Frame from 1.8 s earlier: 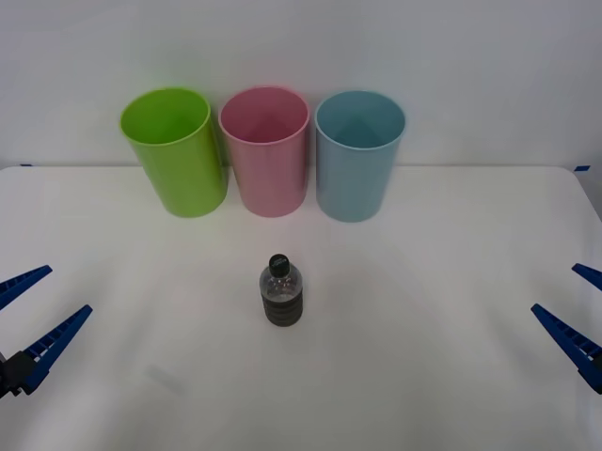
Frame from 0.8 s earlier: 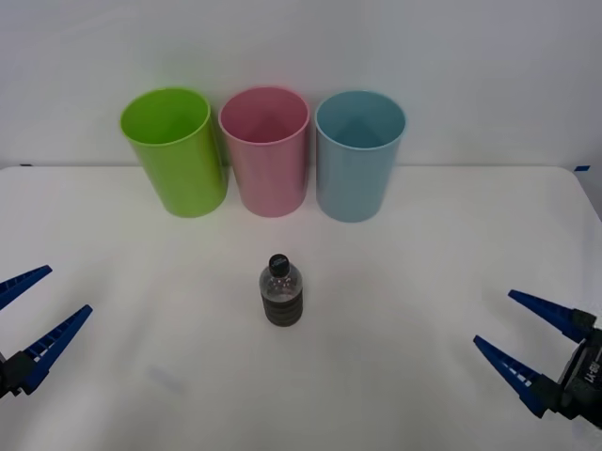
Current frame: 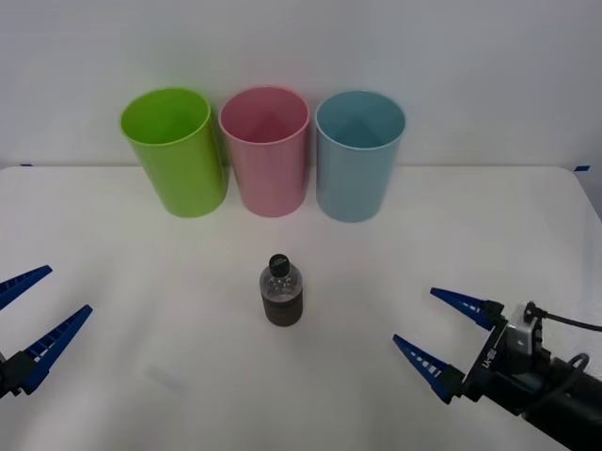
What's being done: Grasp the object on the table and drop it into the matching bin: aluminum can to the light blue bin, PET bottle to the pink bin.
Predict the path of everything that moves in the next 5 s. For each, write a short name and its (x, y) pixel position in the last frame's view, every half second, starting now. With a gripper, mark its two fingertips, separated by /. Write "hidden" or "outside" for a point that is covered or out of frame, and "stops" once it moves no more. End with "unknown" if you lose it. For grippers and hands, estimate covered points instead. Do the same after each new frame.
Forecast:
plastic bottle with black cap: (281, 291) (281, 291) (281, 291) (281, 291) (281, 290) (280, 288) (280, 287) (282, 285) (301, 277) (336, 256) (360, 208)
robot's right gripper: (394, 334)/(427, 291) (351, 326)/(388, 286) (318, 319)/(357, 280) (287, 310)/(329, 272) (265, 299)/(306, 264) (251, 295)/(293, 261) (249, 295)/(290, 261) (264, 282)/(277, 271) (277, 275)/(289, 266) (321, 249)/(333, 240) (344, 194)/(356, 187)

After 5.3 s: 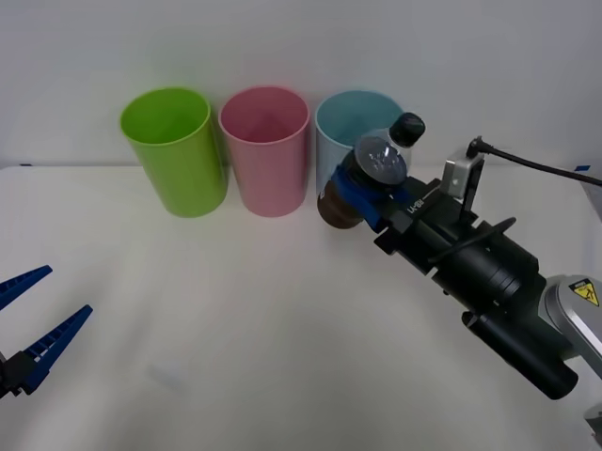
plastic bottle with black cap: (366, 175) (333, 128) (292, 85) (270, 66) (261, 57) (263, 72) (263, 147) (266, 153) (268, 152) (269, 153) (272, 156)
robot's right gripper: (339, 165)/(352, 158) (306, 121)/(319, 114) (266, 76)/(279, 72) (241, 60)/(256, 58) (244, 48)/(260, 47) (238, 49)/(268, 46) (230, 56)/(286, 48) (261, 84)/(316, 69) (309, 139)/(361, 115) (361, 207)/(406, 173) (413, 264)/(456, 221)

